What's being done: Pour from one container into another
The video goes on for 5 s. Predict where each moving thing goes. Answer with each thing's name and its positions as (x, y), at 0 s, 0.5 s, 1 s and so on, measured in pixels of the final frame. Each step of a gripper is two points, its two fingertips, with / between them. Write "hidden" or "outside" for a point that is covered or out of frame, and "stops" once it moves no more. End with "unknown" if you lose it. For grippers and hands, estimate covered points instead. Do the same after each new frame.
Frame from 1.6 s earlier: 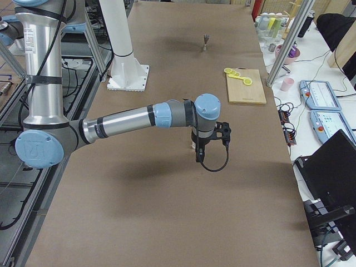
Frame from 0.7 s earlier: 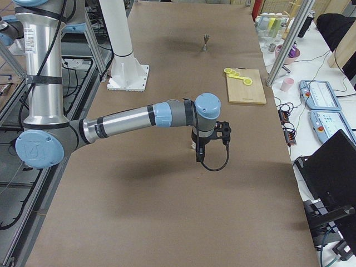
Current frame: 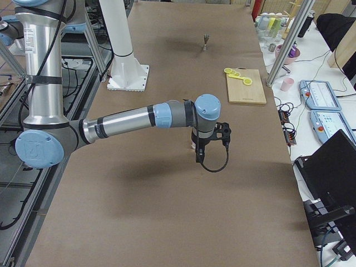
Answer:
robot's left gripper: outside outside outside outside/(213, 4) (218, 8)/(218, 12) (223, 10)/(224, 13) (227, 11)/(228, 15) (219, 17)/(221, 22) (211, 21)/(213, 26) (210, 23)/(213, 27) (207, 26)/(210, 30)
robot's right gripper: (198, 142)/(198, 160) (198, 140)/(199, 159) (199, 139)/(199, 158) (199, 139)/(199, 157) (199, 139)/(199, 158) (199, 139)/(199, 158) (199, 139)/(199, 157) (199, 139)/(199, 157) (200, 136)/(201, 154) (198, 130)/(202, 147) (195, 123)/(201, 137)

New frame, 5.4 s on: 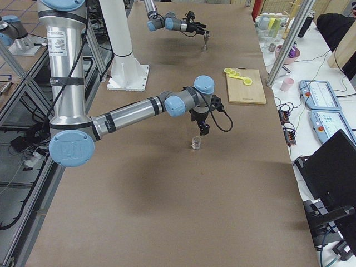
robot's left gripper: (205, 29)/(208, 34) (205, 32)/(207, 38) (205, 36)/(208, 42) (205, 39)/(208, 44) (205, 40)/(208, 46) (205, 41)/(208, 47) (206, 44)/(207, 47) (206, 45)/(207, 46) (207, 44)/(207, 46) (207, 42)/(208, 43) (208, 39)/(209, 40)
robot's right gripper: (193, 122)/(202, 135) (186, 129)/(198, 139) (178, 148)/(192, 156) (183, 146)/(197, 153) (186, 144)/(201, 150) (189, 145)/(204, 152) (190, 145)/(204, 152) (191, 142)/(205, 149) stops

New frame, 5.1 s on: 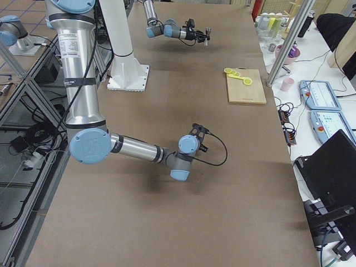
small clear glass cup: hidden hidden hidden hidden hidden hidden hidden (195, 91) (195, 86) (195, 81) (196, 77)
metal jigger: (207, 37) (207, 39) (206, 42) (206, 45) (208, 47) (210, 49) (212, 52) (215, 56) (215, 61) (211, 67) (206, 71)
robot's left gripper: (208, 39)/(209, 41) (208, 43)/(209, 44) (208, 47)/(208, 49) (208, 49)/(207, 51) (214, 47)/(212, 49) (213, 53)/(211, 55) (212, 57)/(209, 58) (216, 62)/(213, 63) (218, 68)/(216, 69) (212, 74)/(209, 74) (206, 78)/(203, 78)
robot's right gripper: (190, 141)/(203, 148) (194, 142)/(202, 146) (194, 140)/(202, 143) (195, 135)/(202, 137) (197, 122)/(205, 125) (195, 105)/(203, 108) (194, 98)/(201, 101) (193, 92)/(200, 94) (190, 87)/(198, 89) (193, 81)/(200, 83) (194, 80)/(201, 82)

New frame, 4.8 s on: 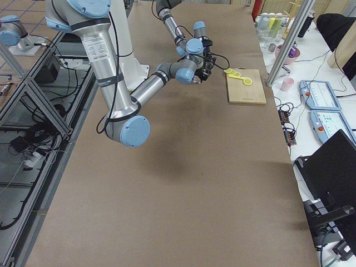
small clear glass cup: (196, 78) (197, 76) (197, 75) (198, 74) (198, 73) (198, 71) (198, 70) (198, 70) stops
robot's right gripper: (194, 81)/(201, 83) (195, 79)/(202, 81) (195, 77)/(201, 80) (195, 76)/(201, 79) (194, 76)/(201, 79) (194, 75)/(201, 78) (194, 74)/(201, 77) stops

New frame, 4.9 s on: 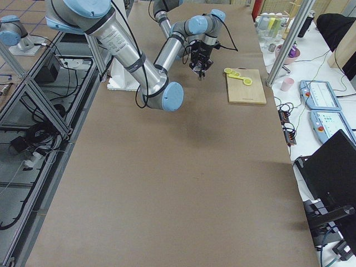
small clear glass cup: (197, 68) (197, 68) (196, 67) (197, 68) (198, 69) (198, 72) (197, 75) (196, 88) (195, 108) (193, 131) (191, 152)
metal jigger: (201, 73) (201, 73) (201, 73) (200, 74) (200, 74) hidden hidden hidden hidden hidden (212, 50)
robot's left gripper: (203, 78)/(200, 79) (203, 78)/(200, 79) (203, 78)/(200, 79) (202, 79)/(199, 79) (202, 79)/(199, 79) (202, 79)/(199, 79) (202, 78)/(199, 79) (204, 76)/(201, 77) (207, 70)/(204, 71) (210, 62)/(208, 63) (214, 54)/(212, 56)
robot's right gripper: (193, 72)/(199, 75) (193, 71)/(199, 75) (192, 71)/(198, 75) (193, 71)/(199, 75) (195, 70)/(201, 74) (193, 72)/(200, 75) (193, 79)/(200, 82) (192, 98)/(200, 101) (190, 120)/(198, 122) (191, 140)/(199, 143) (189, 151)/(197, 154)

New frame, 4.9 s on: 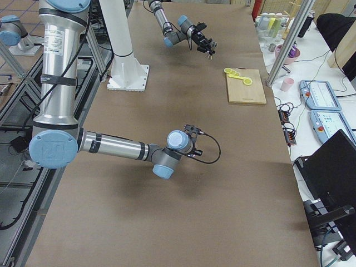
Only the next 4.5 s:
small clear glass cup: (191, 152) hidden hidden hidden hidden (192, 161) stops
metal jigger: (212, 51) (214, 43) (216, 38) (215, 36) (213, 34) (211, 32) (208, 34) (206, 38) (204, 41) (205, 44)
robot's left gripper: (213, 55)/(211, 57) (216, 46)/(214, 48) (217, 42)/(217, 43) (219, 38)/(218, 40) (218, 34)/(219, 36) (213, 34)/(214, 36) (204, 35)/(205, 37) (203, 40)/(203, 41) (206, 43)/(207, 44) (207, 42)/(208, 45)
robot's right gripper: (189, 150)/(197, 153) (191, 155)/(199, 158) (191, 156)/(198, 160) (189, 158)/(197, 162) (185, 157)/(199, 164) (182, 160)/(197, 168) (179, 158)/(192, 169) (175, 152)/(184, 168) (167, 163)/(170, 181) (162, 168)/(161, 186)

